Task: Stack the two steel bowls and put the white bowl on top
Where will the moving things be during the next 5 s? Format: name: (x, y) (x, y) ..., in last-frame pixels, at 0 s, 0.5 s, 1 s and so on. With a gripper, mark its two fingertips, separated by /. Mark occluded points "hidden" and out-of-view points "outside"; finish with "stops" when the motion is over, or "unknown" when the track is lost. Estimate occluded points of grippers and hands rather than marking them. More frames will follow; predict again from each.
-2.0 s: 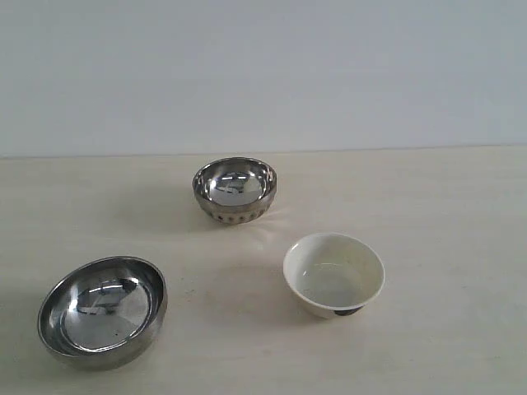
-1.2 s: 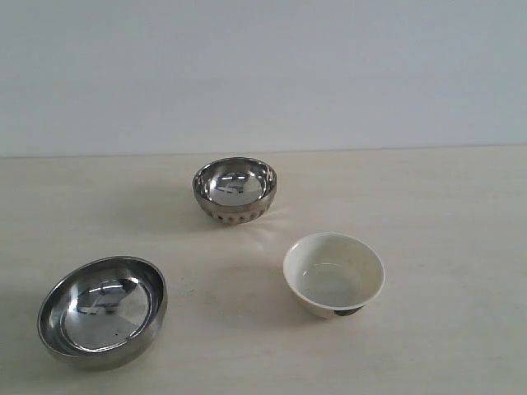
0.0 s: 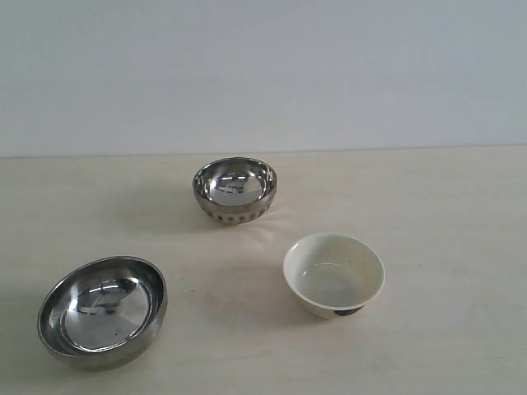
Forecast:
robot's left gripper: outside outside outside outside outside outside outside/(16, 244) outside/(28, 253) stops

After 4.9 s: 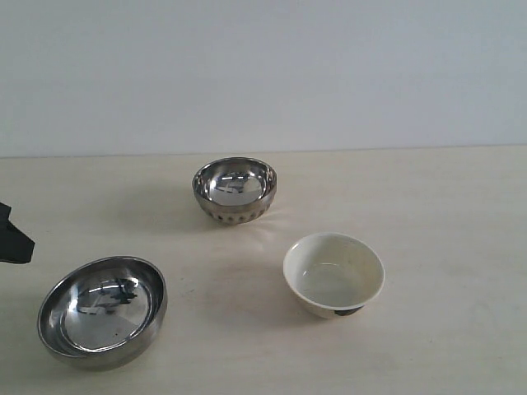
large smooth steel bowl: (102, 312) (102, 312) (102, 312) (102, 312) (102, 312) (102, 312) (103, 317) (115, 314) (165, 279) (194, 285) (211, 281)
robot's left gripper: outside/(30, 255) outside/(30, 258) outside/(30, 256) outside/(37, 266) (1, 275)/(46, 268) (31, 306)/(71, 298) (64, 316)/(95, 314) (71, 310)/(74, 311) (136, 259)/(139, 260) (163, 276)/(166, 277) (188, 270)/(190, 271)
robot's right gripper: outside outside (475, 213)/(475, 213) (379, 164)/(379, 164) (393, 117)/(432, 120) (387, 149)/(425, 149) (387, 152)/(425, 151) (387, 153)/(425, 153) (387, 157)/(424, 157) (386, 162)/(424, 162) (384, 172)/(421, 171)

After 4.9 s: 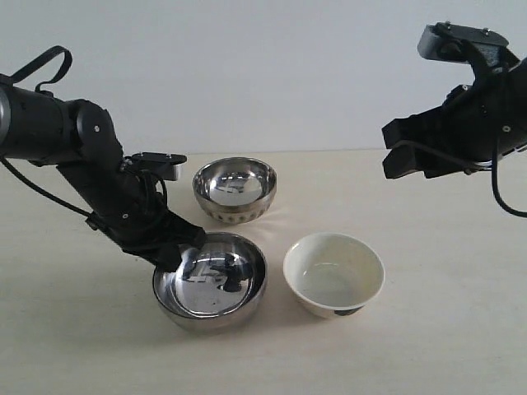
dimpled steel bowl: (235, 190) (235, 190) (235, 190) (235, 190) (235, 190) (235, 190) (235, 190) (235, 194) (235, 193) (234, 169) (240, 159)
robot's left gripper: (181, 270)/(184, 270) (187, 271)/(190, 271) (172, 267)/(204, 276) (146, 193)/(182, 200) (98, 147)/(139, 154) (75, 147)/(118, 158) (78, 141)/(121, 151) (85, 151)/(127, 162) (83, 152)/(125, 164) (40, 153)/(83, 162) (10, 160)/(55, 166)
robot's right gripper: (384, 172)/(420, 171) (384, 170)/(421, 169) (384, 169)/(421, 169) (357, 170)/(391, 171) (279, 148)/(309, 149) (272, 182)/(300, 180) (256, 167)/(283, 166) (256, 191)/(281, 190) (267, 191)/(267, 191) (264, 148)/(264, 148) (272, 137)/(272, 137)

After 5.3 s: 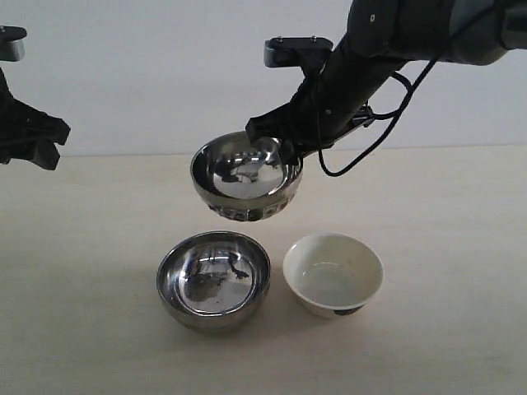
dimpled steel bowl: (246, 176) (193, 230) (198, 243) (204, 254) (208, 261) (211, 267) stops
white ceramic bowl: (333, 275) (333, 275) (333, 275) (333, 275) (333, 275) (333, 275) (333, 275) (332, 272) (329, 267) (327, 262) (316, 221)
robot's left gripper: (14, 160)/(58, 166) (13, 166)/(57, 172) (23, 176)/(66, 181) (23, 176)/(67, 181) (23, 176)/(67, 181) (23, 176)/(67, 181) (24, 177)/(67, 181) (25, 185)/(68, 189) stops
robot's right gripper: (282, 159)/(283, 159) (233, 205)/(234, 204) (238, 219)/(239, 219) (240, 225)/(241, 225) (246, 235)/(247, 235) (233, 235)/(259, 229) (263, 229)/(281, 224) (334, 234)/(366, 226) (358, 264)/(391, 258) (361, 251)/(361, 251) (355, 209)/(355, 209)

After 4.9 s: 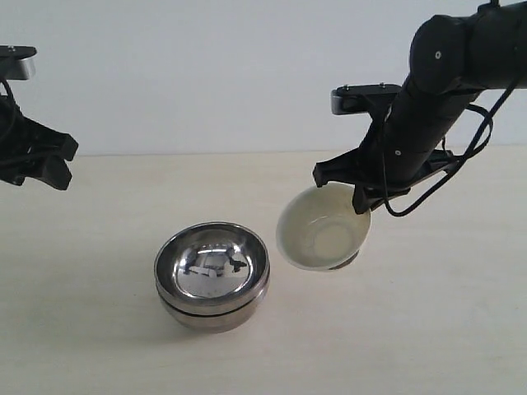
white ceramic bowl: (324, 227) (284, 196) (241, 193) (213, 223) (213, 240) (218, 262) (218, 262) (213, 266) stops
robot's left gripper: (28, 181)/(71, 185) (28, 181)/(71, 185) (28, 182)/(71, 186) (29, 182)/(72, 186) (30, 182)/(73, 186) (30, 182)/(73, 186) (31, 182)/(74, 185) (31, 182)/(74, 185) (35, 182)/(70, 185) (17, 174)/(52, 175) outside/(22, 193)
robot's right gripper: (357, 210)/(357, 210) (325, 181)/(325, 181) (274, 180)/(274, 180) (259, 215)/(259, 215) (255, 227)/(255, 227) (236, 228)/(271, 232) (260, 235)/(266, 236) (263, 251)/(269, 251) (270, 205)/(276, 205) (317, 207)/(324, 206) (376, 198)/(384, 198)

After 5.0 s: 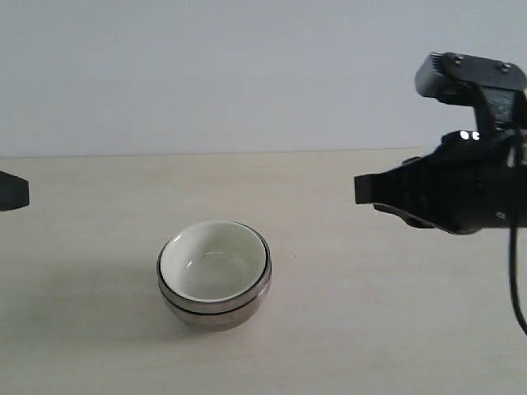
robot's left gripper: outside/(22, 193) outside outside outside outside outside stops
robot's right gripper: (376, 198)/(384, 198) (497, 295)/(504, 296) outside (516, 309)/(523, 310) (516, 310)/(523, 310) (516, 311)/(522, 312) (516, 312)/(523, 312) (516, 311)/(523, 312) (516, 311)/(523, 311) outside outside

